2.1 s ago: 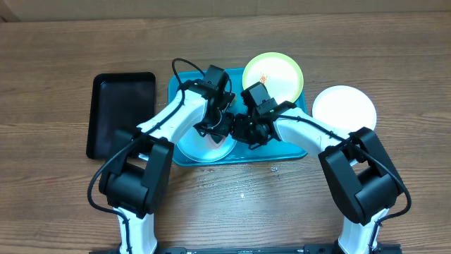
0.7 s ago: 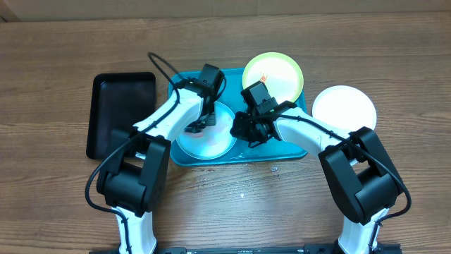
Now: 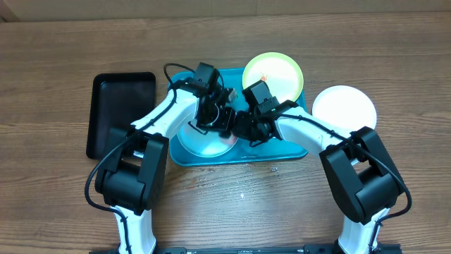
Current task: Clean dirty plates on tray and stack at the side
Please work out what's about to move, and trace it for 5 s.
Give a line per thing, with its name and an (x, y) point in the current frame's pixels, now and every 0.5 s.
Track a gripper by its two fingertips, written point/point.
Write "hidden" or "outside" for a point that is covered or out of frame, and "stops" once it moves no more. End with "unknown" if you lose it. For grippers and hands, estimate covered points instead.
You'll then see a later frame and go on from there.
light blue plate: (207, 128) (207, 128) (222, 118) (233, 106) (239, 94) (241, 89) (245, 91) (256, 100) (263, 106) (272, 104) (314, 86)
green and pink sponge: (227, 134) (197, 116) (188, 106) (185, 101) stops
robot's left gripper: (232, 126)/(232, 126) (195, 107)/(196, 107) (185, 93)/(185, 93) (187, 91)/(188, 91) stops
robot's right gripper: (240, 132)/(240, 132) (240, 132)/(240, 132) (254, 132)/(254, 132) (275, 111)/(275, 111) (267, 107)/(267, 107) (268, 105)/(268, 105) (277, 102)/(277, 102) (287, 117)/(287, 117) (299, 114)/(299, 114) (280, 128)/(280, 128) (344, 105)/(344, 105)

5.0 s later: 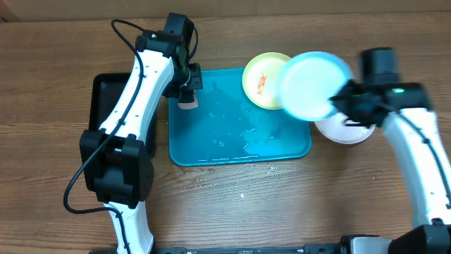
light blue plate: (314, 86) (336, 97) (351, 107) (344, 114) stops
yellow plate: (273, 80) (273, 80) (273, 80) (273, 80) (273, 80) (273, 80) (273, 80) (263, 90) (247, 105) (237, 114) (237, 114)
robot's right gripper: (344, 105)/(344, 105) (385, 124)/(385, 124) (371, 127)/(375, 131) (353, 123)/(363, 137) (350, 111)/(363, 127) (337, 102)/(355, 119) (300, 92)/(316, 101) (287, 96)/(296, 102) (272, 118)/(275, 119) (257, 126)/(274, 128) (262, 111)/(275, 110)

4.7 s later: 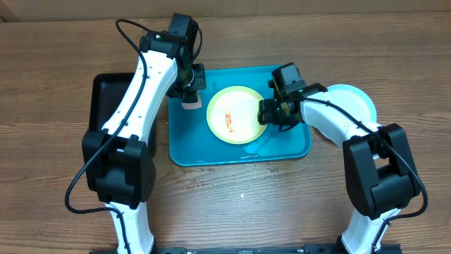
yellow plate: (237, 114) (237, 114) (228, 115) (227, 116) (226, 116) (226, 116) (226, 116) (226, 116) (226, 116) (225, 117) (221, 124)
green and pink sponge: (191, 101) (194, 102) (201, 104) (207, 117) (221, 124) (211, 120) (205, 121) (212, 127) (222, 130) (221, 130) (214, 132)
robot's left gripper: (193, 92)/(193, 92) (196, 92)/(196, 92) (203, 94)/(203, 94) (212, 116)/(212, 116) (236, 121)/(237, 121) (204, 112)/(205, 112) (218, 119)/(218, 119) (213, 121)/(213, 121) (234, 130)/(234, 130) (212, 115)/(213, 115) (216, 130)/(216, 130)
robot's right gripper: (262, 116)/(279, 115) (265, 111)/(272, 111) (261, 120)/(261, 120) (258, 122)/(258, 122) (258, 122)/(258, 122) (258, 122)/(258, 122) (258, 122)/(258, 122) (258, 122)/(258, 122) (258, 122)/(258, 122) (258, 122)/(258, 122) (255, 130)/(255, 130)

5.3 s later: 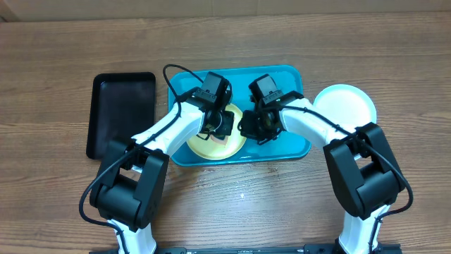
green and pink sponge: (220, 137) (195, 135) (225, 134) (220, 137) (216, 140) (205, 134) (210, 136) (224, 137) (223, 134) (221, 131) (203, 120)
robot's left gripper: (222, 126)/(223, 126) (195, 131)/(195, 131) (226, 129)/(226, 129) (192, 127)/(192, 127) (218, 136)/(219, 136) (194, 121)/(194, 121) (224, 135)/(224, 135) (219, 123)/(219, 123) (201, 136)/(201, 136) (230, 126)/(230, 126) (192, 109)/(192, 109)

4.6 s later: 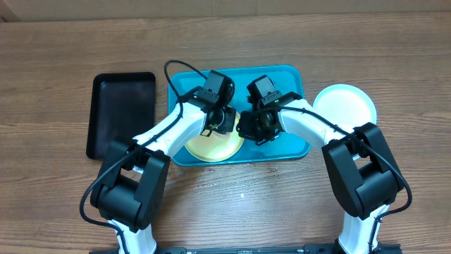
yellow plate: (214, 132) (225, 128) (238, 115) (253, 90) (258, 78) (263, 84) (287, 87) (348, 75) (347, 91) (345, 107) (345, 113)
green and pink sponge: (221, 131) (198, 117) (185, 109) (187, 109) (187, 109) (188, 109) (188, 109) (188, 109) (181, 112) (173, 114) (153, 118)
robot's left gripper: (223, 121)/(224, 121) (188, 100)/(188, 100) (189, 98)/(190, 98) (190, 99)/(190, 99) (190, 101)/(191, 101) (190, 101)/(191, 101) (191, 100)/(191, 100) (191, 100)/(191, 100) (191, 100)/(191, 100) (185, 109)/(185, 109) (146, 108)/(146, 108)
robot's right gripper: (245, 135)/(245, 135) (248, 137)/(248, 137) (281, 105)/(281, 105) (286, 96)/(286, 96) (283, 89)/(283, 89) (284, 91)/(284, 91) (303, 96)/(303, 96) (377, 101)/(377, 101) (373, 131)/(374, 132) (355, 113)/(371, 130) (300, 90)/(330, 102)

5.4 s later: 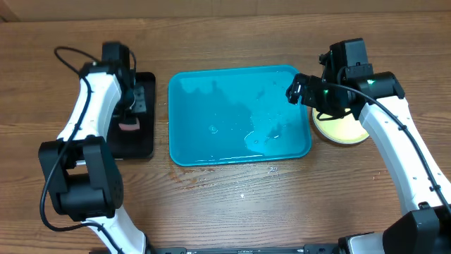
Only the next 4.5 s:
robot's left gripper: (132, 114)/(132, 114) (123, 123)/(138, 121) (94, 95)/(132, 91) (74, 79)/(117, 68) stops
robot's right gripper: (288, 94)/(319, 103) (289, 95)/(319, 103) (288, 98)/(320, 107) (295, 81)/(332, 88) (306, 85)/(347, 91) (316, 98)/(359, 98) (320, 93)/(367, 78) (305, 139)/(342, 122) (298, 156)/(331, 138) (292, 165)/(323, 146)

